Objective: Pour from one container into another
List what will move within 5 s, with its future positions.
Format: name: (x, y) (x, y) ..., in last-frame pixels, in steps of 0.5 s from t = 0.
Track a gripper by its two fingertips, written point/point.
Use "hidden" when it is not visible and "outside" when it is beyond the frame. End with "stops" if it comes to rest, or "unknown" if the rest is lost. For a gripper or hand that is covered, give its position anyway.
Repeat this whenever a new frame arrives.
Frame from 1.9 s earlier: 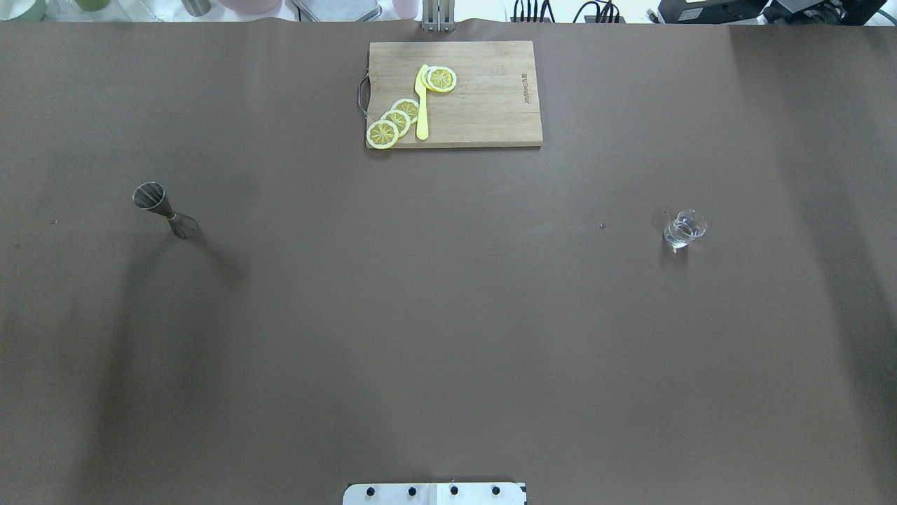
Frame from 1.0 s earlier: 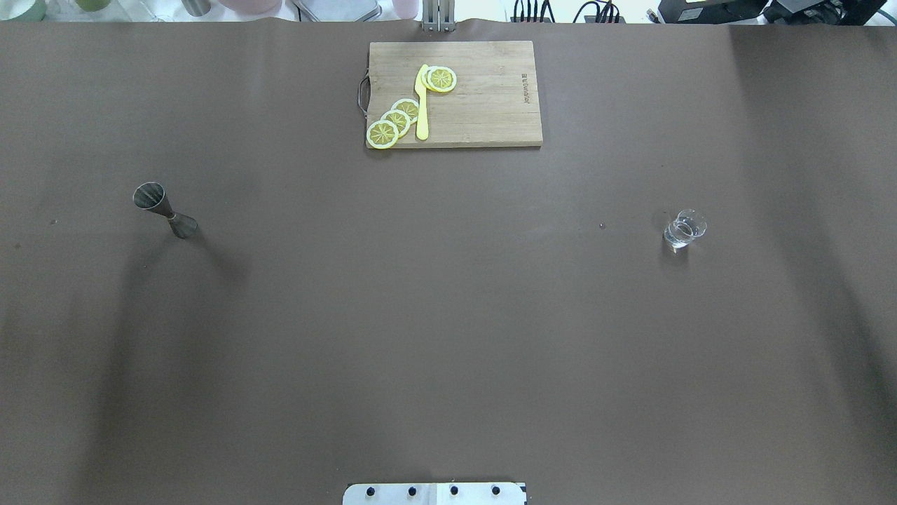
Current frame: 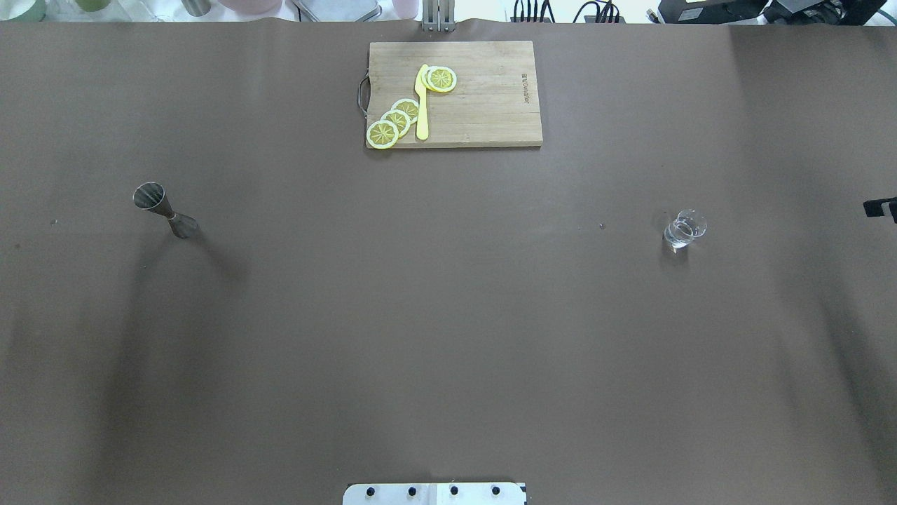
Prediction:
robot's left gripper: outside outside outside outside (32, 223)/(98, 196) (68, 238)/(134, 214) (90, 254)/(154, 237) (106, 289)/(165, 280) (130, 293)/(190, 293) (127, 274)/(188, 274) (128, 269)/(187, 266)
robot's right gripper: (868, 208)/outside (825, 252)/(854, 222) (818, 270)/(842, 234) (815, 276)/(832, 234) (811, 275)/(826, 233) (795, 262)/(809, 219) (793, 267)/(800, 218) (801, 272)/(803, 219) (801, 248)/(811, 195) (775, 239)/(784, 186) (746, 242)/(756, 192)

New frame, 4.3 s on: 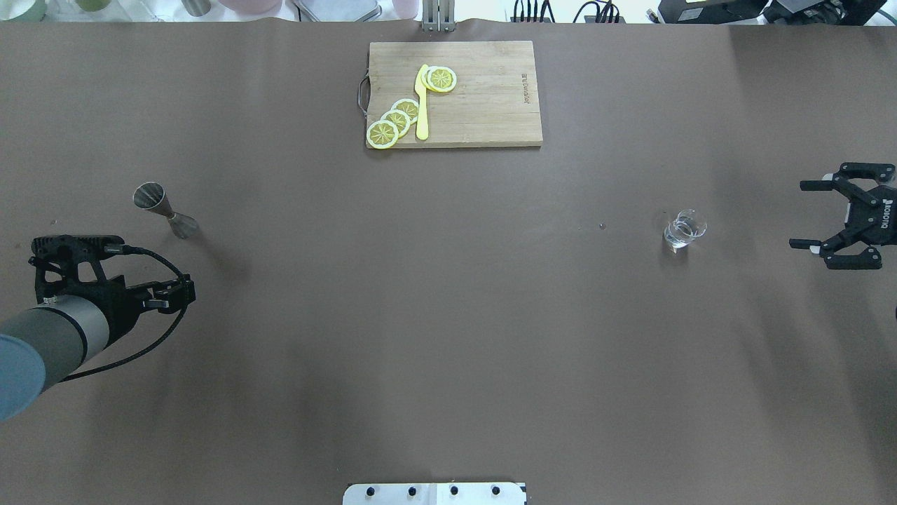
robot's left gripper: (127, 281)/(188, 281) (123, 271)/(184, 271) (135, 257)/(193, 251) (139, 247)/(196, 242) (143, 240)/(199, 235) (144, 232)/(199, 227) (145, 221)/(200, 215) (136, 210)/(191, 204) (147, 201)/(199, 195) (148, 205)/(198, 198) (150, 208)/(195, 199)
robot's right gripper: (790, 242)/(800, 189) (757, 239)/(767, 187) (736, 250)/(745, 200) (724, 261)/(731, 212) (717, 257)/(725, 210) (716, 247)/(727, 200) (710, 243)/(723, 197) (705, 250)/(717, 203) (702, 252)/(714, 207) (693, 252)/(705, 207) (684, 250)/(696, 206)

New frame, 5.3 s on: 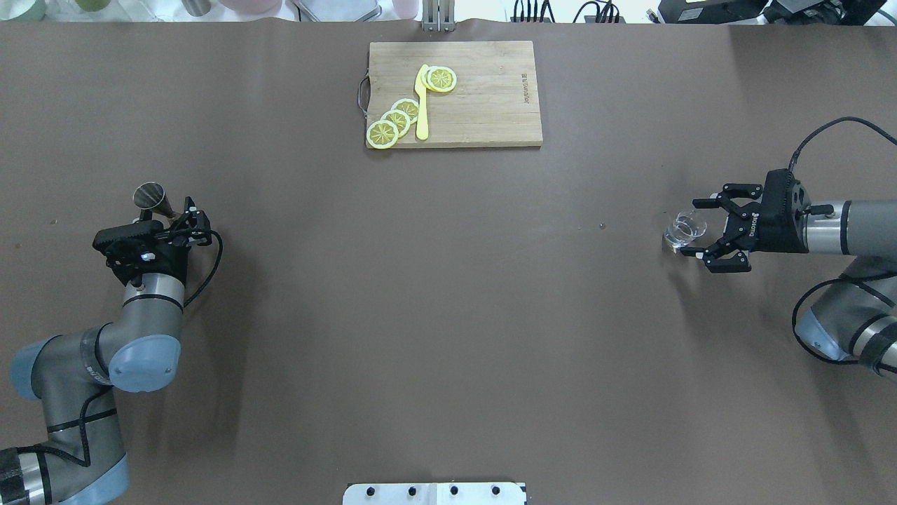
steel jigger: (168, 212) (168, 212) (169, 205) (175, 194) (221, 165) (271, 142) (327, 139) (360, 145) (371, 156) (385, 172) (397, 184)
robot's left gripper: (150, 208)/(194, 200) (155, 205)/(188, 199) (167, 200)/(180, 198) (171, 185)/(184, 184) (207, 175)/(220, 175) (277, 135)/(290, 137) (332, 135)/(345, 139) (359, 140)/(372, 145) (369, 144)/(381, 149) (383, 166)/(395, 172) (404, 186)/(415, 192)
robot's right gripper: (681, 250)/(692, 206) (678, 249)/(689, 206) (674, 248)/(685, 205) (671, 246)/(681, 208) (668, 243)/(677, 208) (666, 239)/(673, 210) (667, 238)/(673, 214) stops

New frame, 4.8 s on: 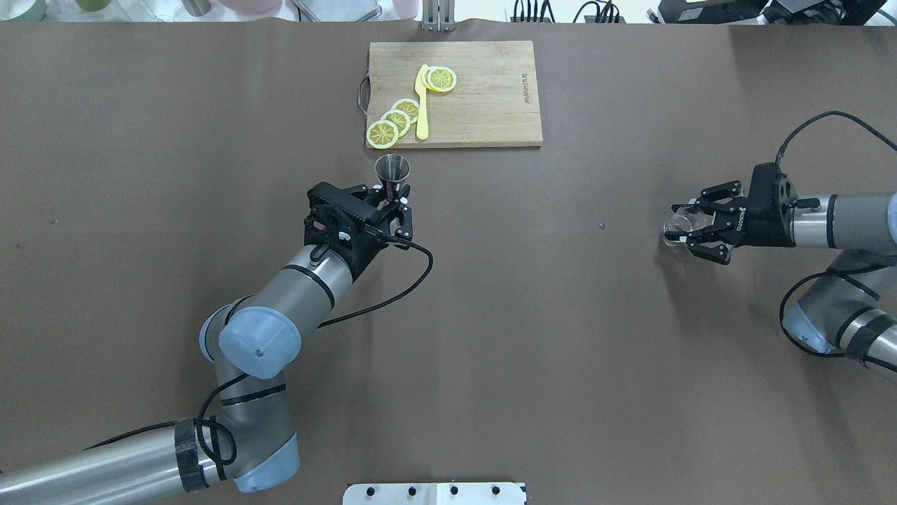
steel jigger: (394, 182) (404, 187) (416, 195) (447, 222) (457, 230) stops
small clear glass cup: (683, 226) (680, 211) (676, 196) (659, 177) (644, 168) (624, 165) (601, 163) (577, 162) (558, 165) (543, 173) (528, 181)
robot's left gripper: (397, 181)/(409, 187) (411, 189)/(422, 196) (424, 199)/(434, 207) (448, 222)/(456, 232) (464, 229)/(471, 240) (465, 230)/(472, 242) (465, 231)/(472, 243) (464, 229)/(471, 241) stops
robot's right gripper: (666, 235)/(672, 211) (662, 222)/(668, 198) (654, 205)/(661, 182) (638, 192)/(646, 168) (619, 184)/(627, 159) (606, 185)/(613, 159) (589, 185)/(592, 156) (563, 185)/(566, 154) (522, 189)/(525, 157) (498, 208)/(502, 177) (500, 213)/(503, 181)

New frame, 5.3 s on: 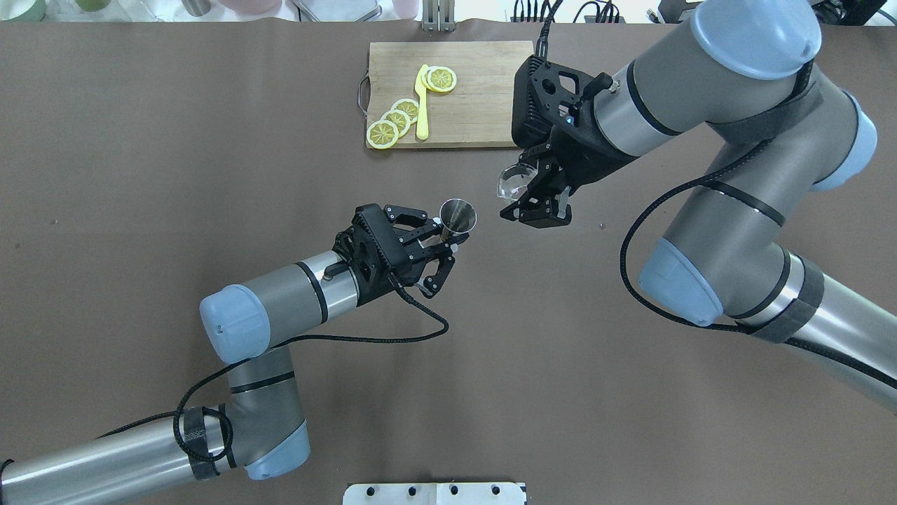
steel jigger: (455, 226) (455, 225) (451, 214) (447, 207) (446, 207) (443, 203) stops
small clear glass cup: (520, 185) (517, 187) (509, 196) (501, 204) (495, 207) (493, 208) (493, 210) (496, 212) (498, 210) (492, 199) (485, 180)
robot's left gripper: (462, 224)/(469, 236) (461, 223)/(468, 235) (456, 210)/(463, 222) (452, 206)/(459, 217) (453, 209)/(460, 221) (448, 201)/(455, 213) stops
robot's right gripper: (505, 216)/(507, 183) (502, 223)/(504, 190) (500, 230)/(502, 197) (494, 235)/(495, 201) (490, 238)/(491, 204) (488, 240)/(489, 206) (490, 242)/(489, 207) (495, 245)/(494, 210) (494, 242)/(493, 208) (491, 232)/(488, 198) (484, 212)/(480, 179)

